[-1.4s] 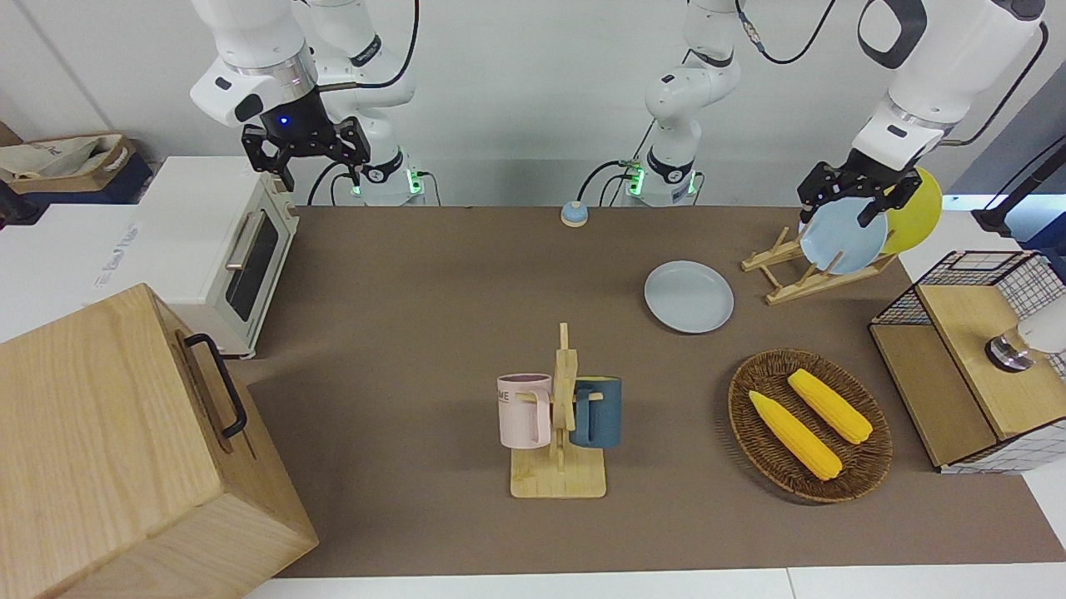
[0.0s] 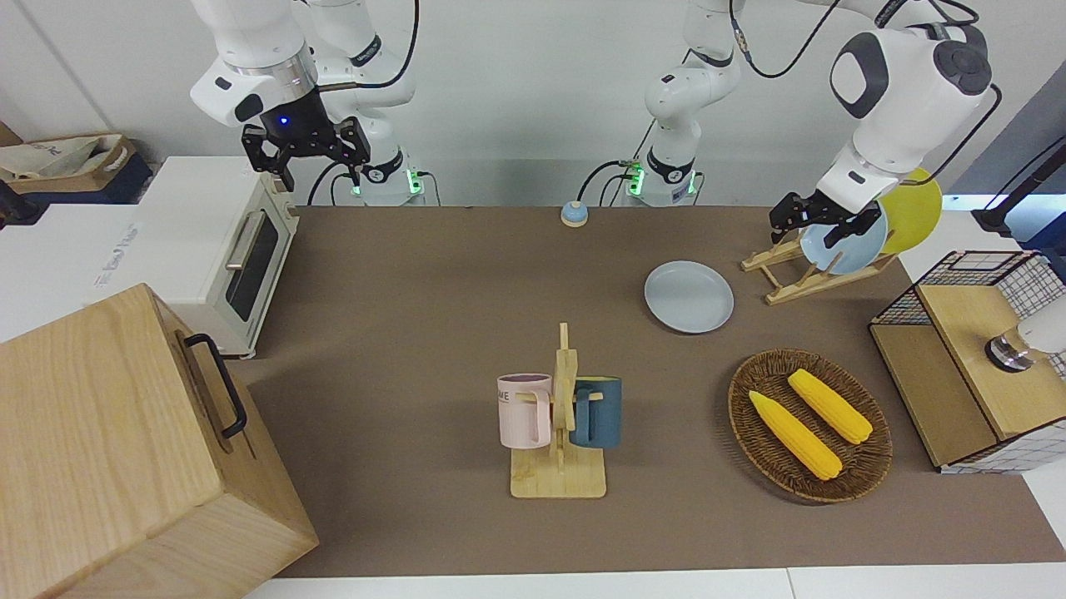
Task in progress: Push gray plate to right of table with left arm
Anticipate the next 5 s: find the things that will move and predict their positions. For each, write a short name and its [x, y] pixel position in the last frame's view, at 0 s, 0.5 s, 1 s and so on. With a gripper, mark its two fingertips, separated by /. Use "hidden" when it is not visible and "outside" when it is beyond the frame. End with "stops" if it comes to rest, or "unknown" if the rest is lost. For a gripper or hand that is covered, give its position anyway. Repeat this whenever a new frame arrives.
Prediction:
gray plate: [688, 296] [688, 296] [688, 296] [688, 296] [687, 295] [686, 295] [645, 295] [596, 295] [545, 295] [496, 295] [461, 296]
right gripper: [776, 241]/[828, 246] [738, 265]/[786, 268] [718, 275]/[761, 278] [711, 282]/[745, 283] [715, 287]/[735, 287] [718, 291]/[725, 291] [679, 295]/[686, 295] [632, 295]/[638, 295] [582, 294]/[588, 294] [534, 293]/[539, 293] [500, 295]/[506, 295]

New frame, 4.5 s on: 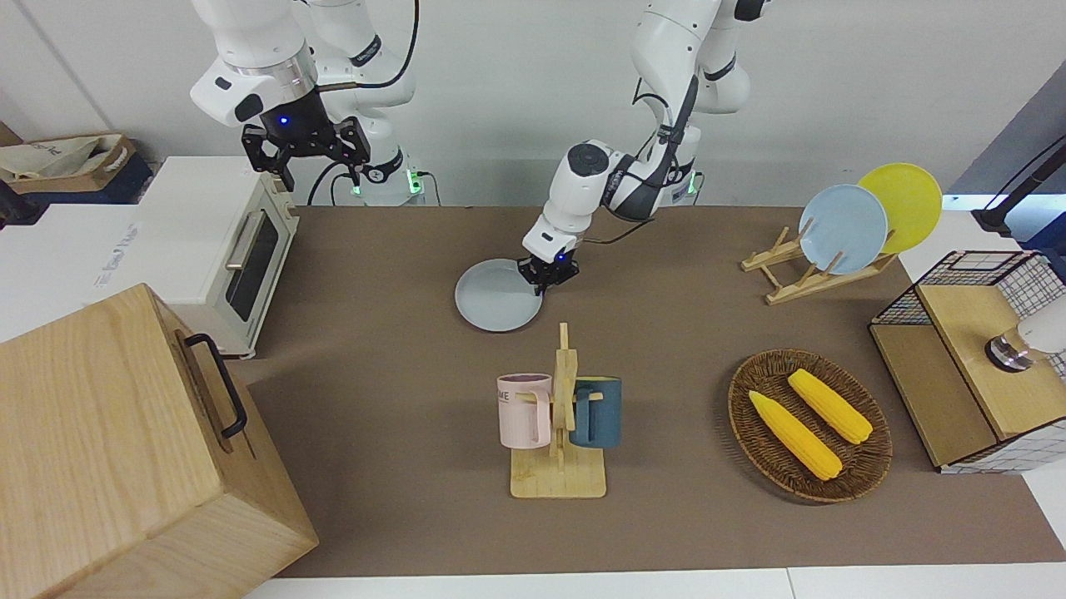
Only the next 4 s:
gray plate: [498, 295] [464, 296] stops
right gripper: [536, 293]/[541, 293] [502, 294]/[509, 294] [496, 296]/[510, 297] [500, 292]/[533, 295] [555, 289]/[601, 292] [634, 280]/[684, 282] [708, 263]/[761, 267] [755, 250]/[809, 254] [773, 241]/[829, 246]

